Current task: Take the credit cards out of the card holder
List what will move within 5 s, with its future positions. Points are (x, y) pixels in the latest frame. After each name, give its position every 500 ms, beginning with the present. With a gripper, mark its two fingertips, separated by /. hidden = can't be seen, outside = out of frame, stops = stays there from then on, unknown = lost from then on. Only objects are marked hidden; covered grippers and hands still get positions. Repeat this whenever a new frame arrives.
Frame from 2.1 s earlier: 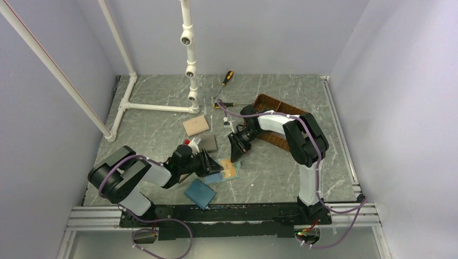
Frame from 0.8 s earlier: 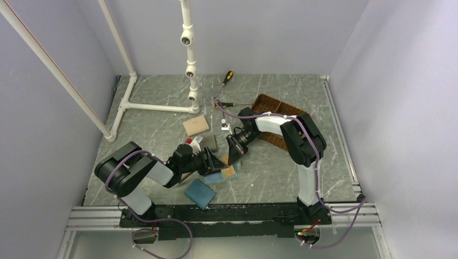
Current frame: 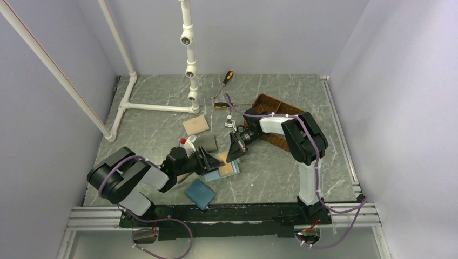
orange credit card: (224, 164) (224, 164) (223, 165) (222, 168) (222, 168) (219, 167) (216, 167) (213, 168) (219, 165) (225, 163) (240, 148)
robot's left gripper: (219, 167)/(223, 163) (219, 166)/(219, 166) (218, 167)/(218, 167) (216, 169)/(216, 169) (216, 169)/(216, 169) (213, 167)/(213, 167) (210, 168)/(210, 168) (208, 170)/(208, 170) (214, 167)/(214, 167) (219, 165)/(219, 165) (214, 159)/(221, 160)
robot's right gripper: (226, 162)/(226, 162) (227, 162)/(228, 162) (230, 162)/(230, 162) (233, 161)/(235, 160) (230, 166)/(230, 165) (230, 164)/(230, 164) (233, 164)/(233, 164) (235, 163)/(238, 161) (233, 159)/(234, 153) (229, 161)/(229, 159) (231, 156)/(231, 156)

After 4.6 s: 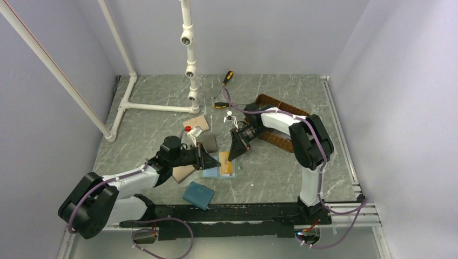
orange credit card: (226, 162) (246, 142) (265, 122) (285, 113) (286, 113) (286, 114) (286, 115) (292, 115) (297, 107) (290, 112) (283, 117)
black credit card: hidden hidden (256, 120) (260, 119) (260, 116) (260, 118) (256, 125) (254, 128) hidden (253, 129) (253, 129)
robot's left gripper: (220, 164)/(220, 164) (208, 155)/(218, 156) (228, 141)/(240, 149) (252, 130)/(253, 148) (259, 120)/(257, 136) (258, 128)/(256, 134) (257, 140)/(257, 140) (258, 139)/(257, 141) (253, 127)/(254, 142) (232, 124)/(240, 142) (216, 142)/(225, 159)
robot's right gripper: (228, 160)/(228, 160) (237, 150)/(237, 150) (269, 121)/(269, 121) (289, 113)/(289, 113) (289, 113)/(289, 113) (290, 115)/(290, 115) (290, 116)/(290, 116) (295, 114)/(295, 114) (304, 101)/(304, 101) (288, 110)/(288, 110) (288, 111)/(289, 106)

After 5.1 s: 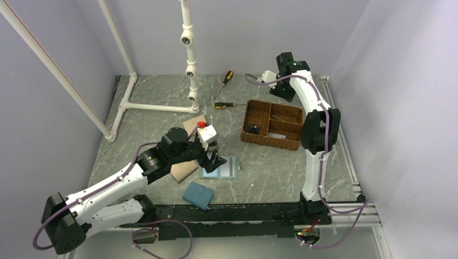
robot's left gripper: (217, 144)/(226, 160) (211, 153)/(226, 160) (210, 165)/(225, 168) (204, 163)/(222, 165) (204, 161)/(221, 163) (208, 162)/(224, 166) (211, 161)/(229, 166) (213, 163)/(227, 167) (221, 164)/(234, 167) stops
robot's right gripper: (289, 102)/(292, 96) (269, 121)/(275, 109) (268, 134)/(274, 121) (268, 134)/(274, 120) (268, 137)/(274, 122) (268, 138)/(274, 124) (267, 140)/(273, 126) (266, 140)/(271, 126) (265, 141)/(270, 127) stops

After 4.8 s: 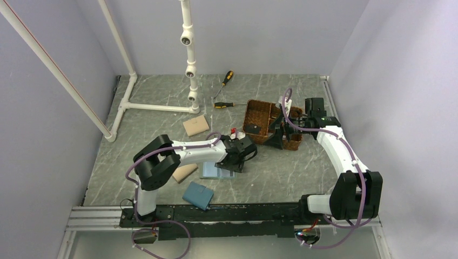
light blue-green card holder: (218, 167) (216, 168) (216, 167) (216, 166) (216, 166) (216, 166) (217, 162) (220, 153) (219, 149) stops
silver credit card: (225, 168) (223, 169) (221, 167) (215, 165) (212, 164) (210, 164) (211, 161) (216, 152) (217, 149) stops
robot's left gripper: (221, 167)/(235, 170) (222, 168)/(231, 170) (219, 166)/(227, 167) (213, 163)/(218, 163) (209, 163)/(213, 162) (209, 163)/(210, 162) (210, 162)/(210, 162) (214, 152)/(214, 152) stops
robot's right gripper: (263, 142)/(268, 128) (262, 143)/(267, 129) (259, 146)/(263, 132) (248, 152)/(250, 140) (241, 155)/(242, 149) (237, 158)/(239, 153) (230, 156)/(231, 153) (226, 155)/(226, 153) stops

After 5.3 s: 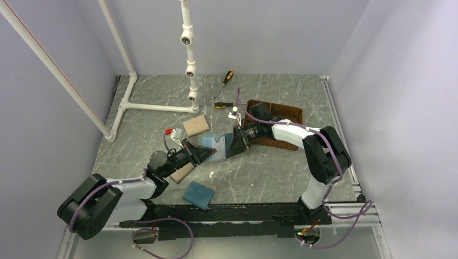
light blue-green card holder: (218, 147) (223, 150) (219, 150) (212, 157) (217, 163) (226, 166) (228, 165) (225, 167) stops
silver credit card: (218, 147) (222, 150) (223, 150) (229, 147) (254, 136) (276, 130) (277, 132) stops
robot's left gripper: (215, 149)/(215, 149) (218, 152)/(218, 152) (214, 149)/(214, 149) (207, 152)/(207, 152) (212, 160)/(212, 160) (225, 162)/(225, 162) (227, 160)/(227, 160) (224, 162)/(224, 162) (224, 160)/(224, 160) (206, 153)/(219, 155) (194, 161)/(210, 161)
robot's right gripper: (226, 156)/(226, 155) (225, 154)/(225, 154) (226, 153)/(226, 153) (232, 150)/(232, 150) (259, 135)/(259, 135) (284, 132)/(284, 132) (285, 137)/(285, 137) (288, 126)/(291, 122) (275, 133)/(282, 121) (271, 137)/(276, 124) (273, 135)/(278, 123)

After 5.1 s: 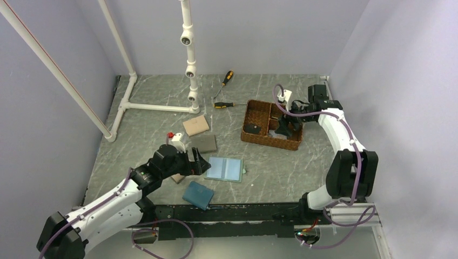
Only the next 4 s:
robot's left gripper: (194, 164)/(210, 164) (194, 166)/(210, 166) (193, 158)/(208, 157) (189, 150)/(205, 150) (187, 150)/(203, 151) (184, 151)/(201, 151) stops
robot's right gripper: (275, 132)/(281, 118) (277, 130)/(282, 117) (291, 119)/(303, 108) (299, 108)/(313, 106) (300, 105)/(314, 105) (302, 103)/(315, 104) stops

